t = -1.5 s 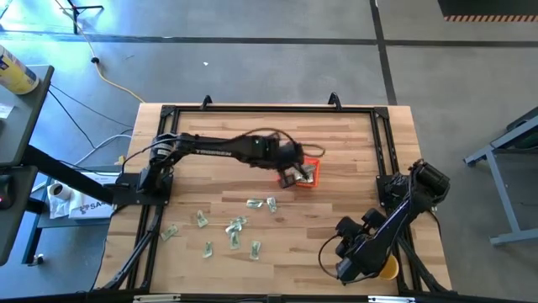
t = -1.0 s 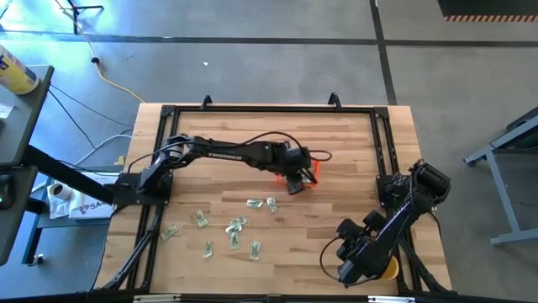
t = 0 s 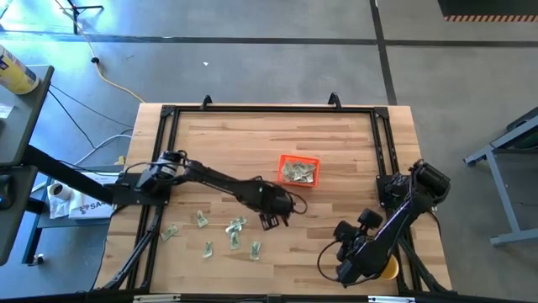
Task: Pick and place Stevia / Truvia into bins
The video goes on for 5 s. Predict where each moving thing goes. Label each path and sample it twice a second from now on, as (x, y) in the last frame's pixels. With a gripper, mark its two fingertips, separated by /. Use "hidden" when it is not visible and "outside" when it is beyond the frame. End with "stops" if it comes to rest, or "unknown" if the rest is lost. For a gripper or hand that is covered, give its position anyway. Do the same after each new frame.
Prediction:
green sweetener packet 2: hidden hidden hidden hidden hidden (272, 205) hidden hidden hidden (299, 169) (297, 170)
robot's left gripper: (264, 196)/(269, 210) (257, 196)/(260, 211) (258, 204)/(258, 205) (281, 176)/(281, 177) (296, 163)/(298, 171) (274, 185)/(276, 199) (267, 196)/(276, 205) (266, 196)/(273, 204) (264, 172)/(265, 173) (292, 164)/(293, 167) (244, 173)/(250, 188)
robot's right gripper: (350, 236)/(360, 220) (346, 233)/(358, 219) (337, 224)/(349, 210) (345, 215)/(357, 201) (355, 232)/(368, 219) (345, 227)/(357, 213) (337, 227)/(348, 213) (337, 227)/(349, 213) (338, 227)/(349, 213) (339, 228)/(351, 215) (333, 223)/(345, 209)

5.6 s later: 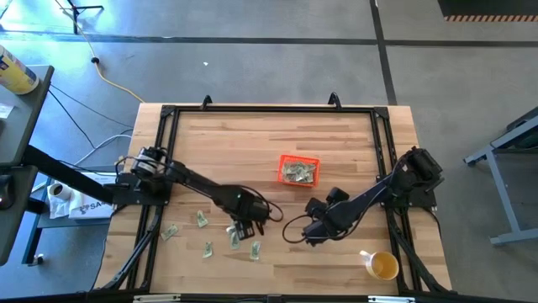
green sweetener packet 3: hidden (239, 221) hidden (303, 174) (302, 173) (302, 173) (302, 173) (302, 173) (302, 173) hidden (302, 173)
green sweetener packet 4: (234, 228) (234, 228) (235, 228) (235, 228) (235, 228) hidden hidden (227, 222) (248, 180) (256, 168) (256, 168)
green sweetener packet 5: (235, 241) (235, 241) (235, 241) (235, 241) (235, 241) (235, 241) (233, 239) hidden hidden (289, 172) (291, 173)
robot's left gripper: (242, 211)/(245, 223) (245, 207)/(245, 209) (273, 169)/(273, 170) (300, 160)/(302, 167) (239, 185)/(243, 198) (238, 217)/(243, 230) (238, 223)/(245, 239) (244, 218)/(244, 219) (278, 170)/(278, 172) (304, 166)/(305, 169) (269, 154)/(271, 165)
robot's right gripper: (318, 218)/(327, 203) (318, 220)/(327, 205) (328, 226)/(339, 212) (335, 236)/(347, 223) (319, 232)/(329, 216) (311, 234)/(316, 216) (312, 237)/(316, 219) (309, 234)/(314, 216) (321, 236)/(333, 222) (330, 241)/(342, 227) (327, 238)/(339, 223)

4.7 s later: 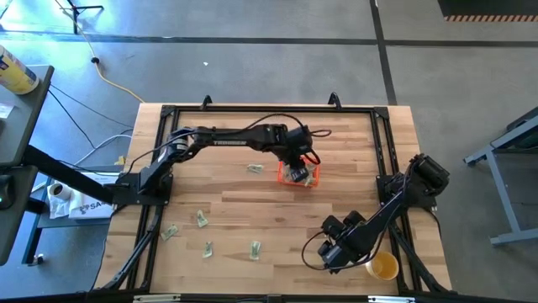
green sweetener packet 4: (256, 168) (256, 168) hidden hidden (303, 173) (301, 173) (301, 173) (301, 173) (301, 173) hidden hidden
green sweetener packet 6: (255, 250) (255, 250) (255, 250) (255, 250) (255, 250) (255, 250) (255, 250) hidden hidden (293, 176) (293, 175)
robot's left gripper: (300, 163)/(303, 169) (262, 158)/(264, 169) (256, 164)/(255, 176) (256, 166)/(256, 168) (301, 160)/(301, 164) (263, 175)/(267, 188) (253, 232)/(266, 241) (251, 245)/(265, 252) (256, 228)/(257, 229) (293, 167)/(294, 168) (261, 160)/(269, 171)
robot's right gripper: (329, 241)/(342, 227) (325, 235)/(336, 220) (325, 235)/(336, 220) (326, 237)/(337, 222) (326, 238)/(337, 223) (323, 235)/(333, 219) (329, 221)/(336, 205) (328, 227)/(332, 210) (333, 233)/(338, 215) (347, 239)/(355, 222) (338, 236)/(346, 220)

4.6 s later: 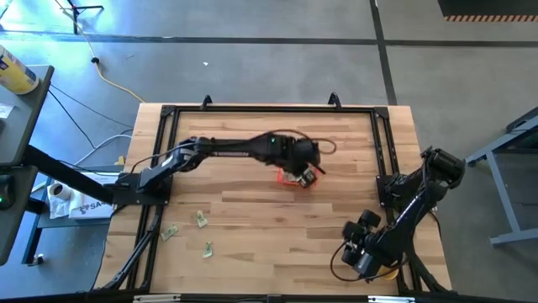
green sweetener packet 7: (202, 219) hidden hidden hidden hidden (279, 143) (283, 151) (290, 164) (293, 169) stops
robot's left gripper: (299, 162)/(302, 166) (259, 174)/(267, 186) (198, 222)/(211, 226) (195, 218)/(208, 218) (202, 214)/(210, 214) (263, 159)/(265, 160) (283, 160)/(291, 166) (214, 214)/(228, 225) (204, 254)/(219, 260) (211, 234)/(215, 236) (272, 162)/(273, 163)
robot's right gripper: (346, 241)/(354, 225) (335, 232)/(342, 216) (312, 222)/(317, 205) (308, 220)/(312, 203) (307, 219)/(312, 203) (317, 218)/(323, 202) (324, 215)/(332, 199) (320, 209)/(328, 193) (310, 209)/(315, 192) (312, 211)/(317, 194) (323, 210)/(332, 195)

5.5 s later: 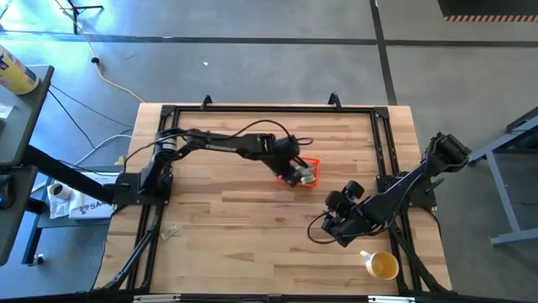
green sweetener packet 9: (169, 232) (169, 232) hidden hidden hidden hidden (277, 203) hidden (258, 178) hidden (294, 168)
robot's left gripper: (293, 176)/(296, 179) (215, 187)/(226, 197) (171, 231)/(186, 232) (170, 233)/(176, 232) (171, 231)/(176, 231) (214, 211)/(215, 211) (250, 191)/(254, 194) (268, 194)/(278, 206) (271, 188)/(273, 191) (278, 139)/(279, 140) (289, 167)/(293, 171)
robot's right gripper: (324, 210)/(333, 195) (320, 206)/(328, 190) (308, 210)/(313, 193) (305, 212)/(309, 195) (306, 212)/(310, 194) (309, 209)/(313, 191) (310, 208)/(316, 191) (321, 213)/(328, 196) (325, 212)/(333, 196) (327, 209)/(339, 195) (324, 206)/(336, 193)

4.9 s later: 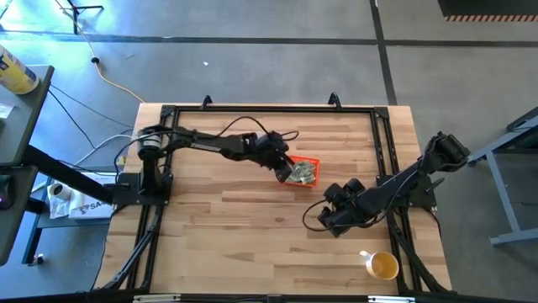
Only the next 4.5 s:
robot's left gripper: (287, 164)/(290, 168) (280, 152)/(283, 157) (257, 167)/(259, 174) (271, 172)/(268, 179) (248, 160)/(245, 165) (217, 156)/(214, 162) (211, 160)/(210, 168) (214, 164)/(214, 172) stops
robot's right gripper: (324, 206)/(336, 193) (322, 207)/(332, 192) (330, 166)/(338, 144) (360, 188)/(353, 171) (355, 171)/(355, 159) (359, 171)/(357, 159) (357, 179)/(355, 165) (342, 190)/(339, 173) (340, 186)/(339, 168) (340, 186)/(339, 168)

